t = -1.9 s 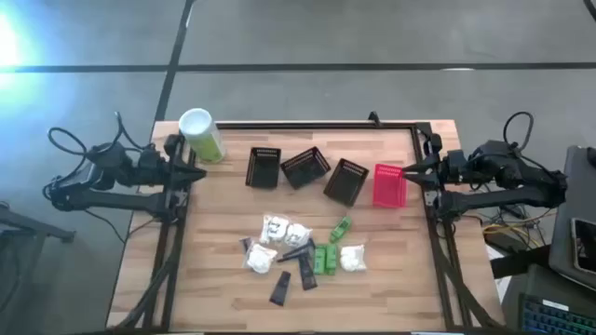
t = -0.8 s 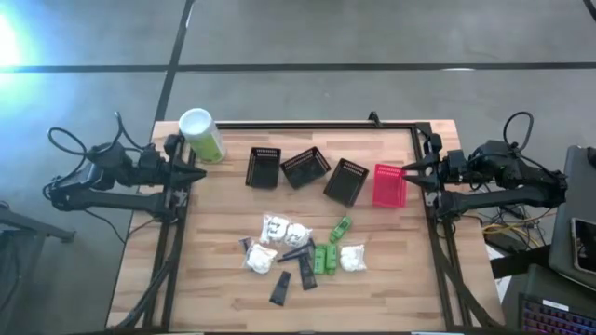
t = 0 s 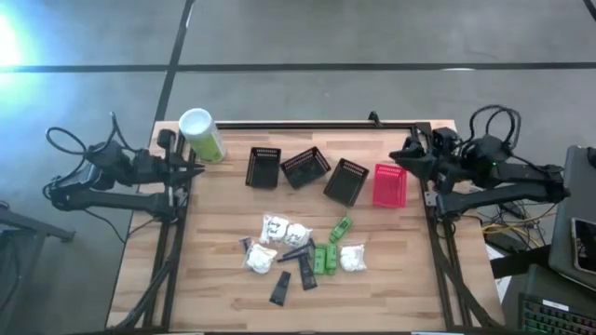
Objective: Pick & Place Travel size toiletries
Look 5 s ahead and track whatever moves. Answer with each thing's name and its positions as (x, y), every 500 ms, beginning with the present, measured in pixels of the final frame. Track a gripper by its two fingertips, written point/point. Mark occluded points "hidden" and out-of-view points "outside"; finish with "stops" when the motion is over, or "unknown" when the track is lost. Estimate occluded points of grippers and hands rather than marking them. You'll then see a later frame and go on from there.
green bottle: (341, 229) (341, 229) (341, 229) (341, 229) hidden hidden hidden hidden (391, 190) stops
robot's left gripper: (218, 169)/(218, 172) (217, 182)/(215, 185) (234, 189)/(233, 191) (251, 199)/(250, 201) (257, 202)/(256, 203) (257, 202)/(257, 203) (259, 197)/(258, 198) stops
robot's right gripper: (396, 160)/(390, 155) (366, 218)/(370, 212) (367, 238)/(367, 226) (352, 235)/(343, 222) (347, 237)/(335, 224) (345, 232)/(341, 226) (363, 213)/(366, 207) (386, 198)/(393, 197) (386, 193)/(398, 193) (365, 207)/(378, 202) (339, 240)/(353, 235)

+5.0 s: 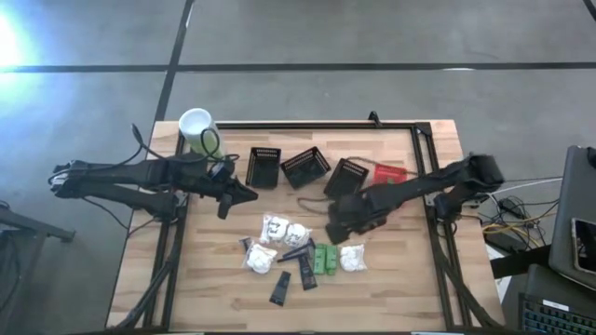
green bottle: (332, 259) (332, 260) (332, 261) hidden (384, 182) (381, 186) hidden (380, 186) (380, 186) (380, 186) hidden
robot's right gripper: (339, 240)/(353, 235) (324, 261)/(339, 255) (323, 261)/(332, 257) (331, 240)/(338, 239) (379, 183)/(387, 183) (379, 184)/(390, 184) (349, 191)/(366, 190) (309, 247)/(327, 244) (307, 260)/(321, 255) (314, 272)/(327, 267) (316, 262)/(322, 259)

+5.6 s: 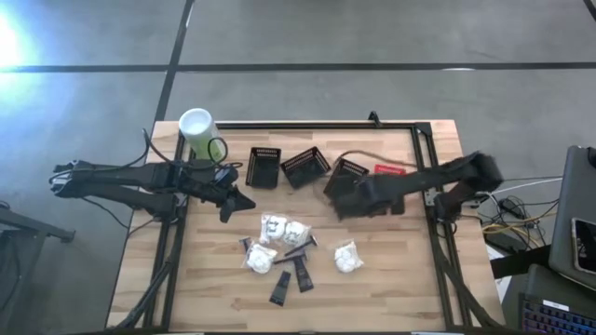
robot's left gripper: (255, 204)/(255, 205) (255, 204)/(255, 205) (255, 204)/(255, 206) (255, 204)/(255, 205) (255, 204)/(255, 206) (255, 205)/(255, 206) (260, 215)/(260, 216) (260, 222)/(260, 223) (239, 216)/(240, 219) (267, 218)/(268, 222) (257, 218)/(258, 223)
robot's right gripper: (364, 209)/(371, 209) (382, 194)/(391, 195) (372, 192)/(389, 193) (346, 237)/(364, 232) (349, 267)/(365, 268) (349, 263)/(363, 266) (346, 265)/(360, 266) (331, 258)/(346, 260) (311, 245)/(323, 245) (334, 262)/(347, 264) (326, 256)/(334, 258)

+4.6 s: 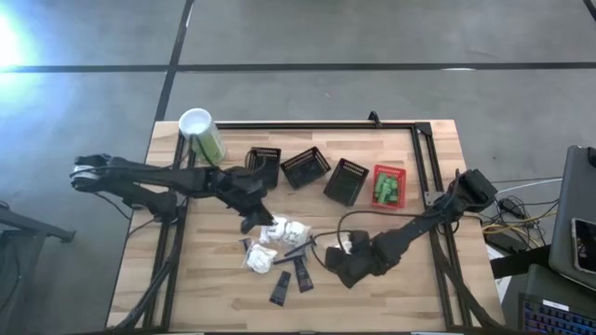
robot's left gripper: (275, 221)/(275, 226) (253, 209)/(255, 214) (261, 207)/(263, 215) (266, 215)/(266, 222) (265, 216)/(264, 224) (263, 210)/(261, 218) (266, 213)/(264, 220) (265, 203)/(265, 211) (258, 203)/(258, 211) (262, 211)/(262, 218) (262, 203)/(262, 210)
robot's right gripper: (337, 263)/(349, 264) (325, 254)/(334, 255) (303, 244)/(315, 244) (291, 252)/(301, 251) (264, 245)/(268, 244) (274, 245)/(275, 245) (277, 245)/(277, 245) (272, 245)/(272, 245) (276, 232)/(276, 232) (280, 235)/(280, 235) (280, 237)/(280, 237)

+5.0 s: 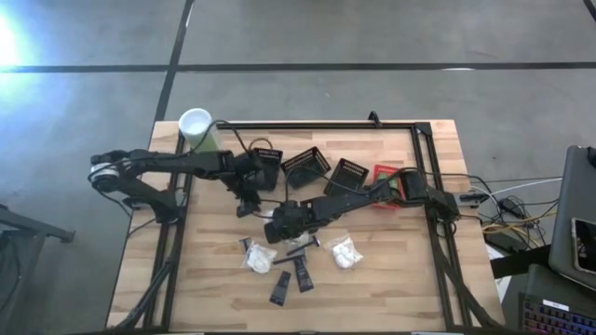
bag of cotton balls: (272, 221) (272, 221) (272, 221) (272, 221) (272, 221) (272, 218) (266, 201) (252, 161) (255, 162) (256, 156) (255, 153)
robot's left gripper: (262, 203)/(262, 210) (265, 209)/(267, 214) (264, 211)/(267, 218) (265, 214)/(267, 222) (267, 219)/(267, 223) (264, 219)/(264, 219) (257, 197)/(257, 197) (241, 159)/(242, 159) (247, 153)/(247, 154) (249, 155)/(249, 155) (245, 150)/(246, 153)
robot's right gripper: (280, 237)/(280, 237) (281, 237)/(281, 237) (281, 237)/(281, 237) (280, 237)/(280, 237) (278, 237)/(278, 237) (278, 238)/(278, 238) (288, 217)/(291, 216) (293, 207)/(299, 206) (289, 227)/(295, 226) stops

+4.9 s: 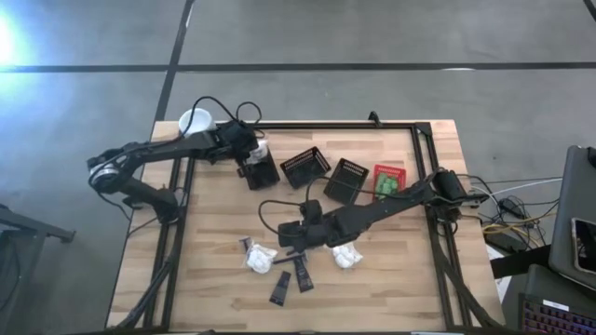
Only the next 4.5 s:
bag of cotton balls: hidden hidden (296, 234) (294, 236) (293, 235) (281, 240) (275, 241) stops
black razor: (304, 247) (304, 247) (304, 247) (304, 247) (302, 247) (292, 251) (290, 254) (290, 254) hidden hidden
black razor: (291, 259) (291, 259) (291, 259) (291, 259) (291, 259) (290, 261) (290, 262) (290, 262) (289, 262) (304, 264)
robot's left gripper: (247, 149)/(248, 150) (234, 135)/(237, 142) (235, 157)/(238, 164) (244, 200)/(246, 207) (263, 221)/(264, 228) (261, 223)/(262, 231) (262, 221)/(263, 229) (267, 227)/(268, 234) (261, 230)/(262, 237) (269, 229)/(270, 236)
robot's right gripper: (290, 229)/(295, 228) (288, 227)/(296, 226) (291, 236)/(300, 234) (300, 235)/(310, 233) (302, 236)/(311, 233) (280, 236)/(287, 234) (275, 237)/(283, 235) (273, 249)/(281, 247) (272, 261)/(282, 258) (286, 257)/(297, 256)

